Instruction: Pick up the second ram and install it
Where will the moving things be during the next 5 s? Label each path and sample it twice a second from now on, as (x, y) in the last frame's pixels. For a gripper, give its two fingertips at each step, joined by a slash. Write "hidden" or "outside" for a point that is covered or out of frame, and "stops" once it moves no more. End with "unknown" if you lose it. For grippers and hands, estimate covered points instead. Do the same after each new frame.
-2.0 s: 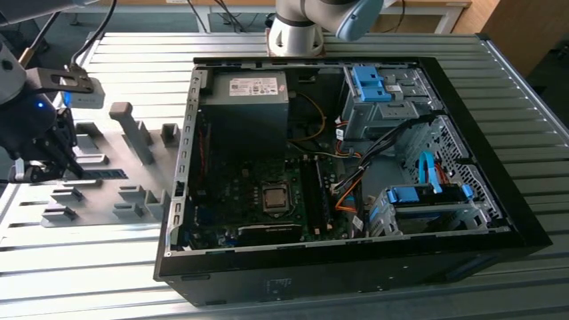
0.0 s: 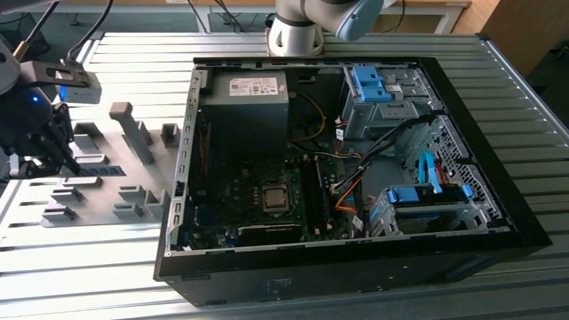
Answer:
blue RAM stick: (76, 172) (76, 171) (75, 170) (74, 170) (74, 169) (73, 168) (72, 167) (71, 166) (70, 165) stops
gripper: (75, 174)/(74, 176) (75, 173)/(74, 175) (74, 172)/(73, 175) (73, 172)/(72, 174) (72, 171)/(71, 173) (72, 170)/(71, 172) (71, 169)/(70, 172) (70, 168)/(69, 170) stops

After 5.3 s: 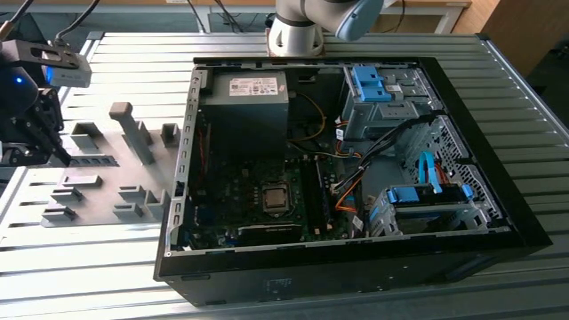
blue RAM stick: (68, 162) (65, 159) (62, 156) (56, 150) (49, 142) (43, 135) (37, 127) (30, 120) (23, 113) (16, 105) (10, 98)
gripper: (66, 164)/(65, 166) (64, 162)/(63, 164) (59, 158)/(58, 160) (54, 152)/(53, 154) (47, 145)/(46, 147) (40, 138)/(39, 140) (33, 131)/(32, 134) (26, 124)/(25, 127) (18, 116)/(17, 118) (14, 110)/(12, 112) (7, 102)/(5, 105)

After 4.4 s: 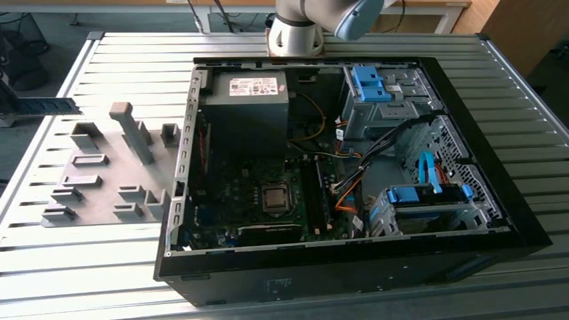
blue RAM stick: (18, 107) (11, 100) (9, 97) (9, 97) (12, 97) (16, 96) (20, 96) (25, 96) (29, 96) (34, 96) (38, 96)
gripper: (15, 112)/(14, 114) (7, 102)/(5, 105) (7, 102)/(5, 105) (7, 102)/(6, 105) (9, 102)/(7, 105) (14, 102)/(12, 105) (20, 102)/(18, 104) (23, 102)/(22, 104) (28, 102)/(26, 104) (32, 102)/(31, 104) (37, 102)/(36, 104)

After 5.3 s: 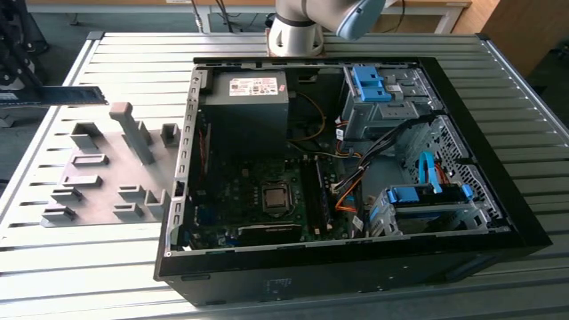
blue RAM stick: (41, 96) (45, 96) (49, 96) (53, 95) (57, 95) (61, 95) (65, 95) (69, 95) (73, 95) (78, 95) (83, 95)
gripper: (40, 102)/(39, 104) (45, 102)/(43, 104) (49, 101)/(48, 104) (53, 101)/(52, 104) (57, 101)/(56, 104) (61, 101)/(60, 104) (65, 101)/(64, 103) (69, 101)/(68, 103) (72, 101)/(71, 103) (77, 101)/(76, 103) (83, 101)/(82, 103)

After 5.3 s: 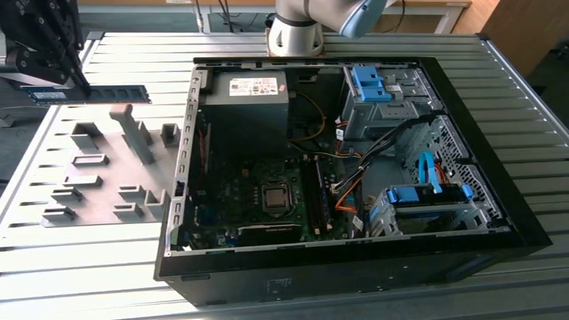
blue RAM stick: (86, 94) (90, 94) (95, 94) (101, 94) (115, 94) (130, 93) (147, 93) (164, 93) (181, 92) (193, 92) (205, 92)
gripper: (85, 101)/(84, 103) (90, 101)/(89, 103) (93, 100)/(92, 103) (99, 100)/(98, 103) (111, 100)/(110, 102) (130, 100)/(129, 102) (148, 99)/(148, 102) (164, 99)/(164, 101) (178, 99)/(178, 101) (191, 99)/(191, 101) (202, 98)/(202, 100)

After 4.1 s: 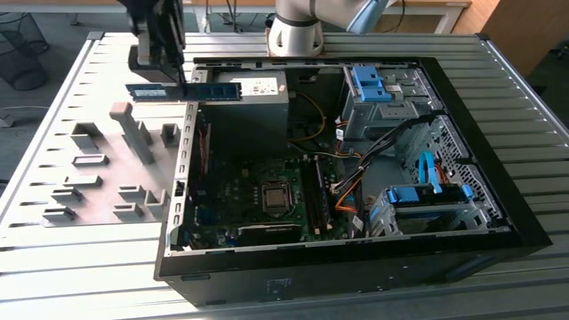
blue RAM stick: (184, 92) (196, 92) (208, 92) (219, 92) (231, 92) (246, 92) (264, 92) (279, 92) stops
gripper: (181, 99)/(181, 101) (193, 98)/(193, 101) (204, 98)/(204, 100) (214, 98)/(213, 100) (226, 98)/(226, 100) (241, 98)/(241, 100) (260, 98)/(260, 101) (273, 99)/(273, 101) stops

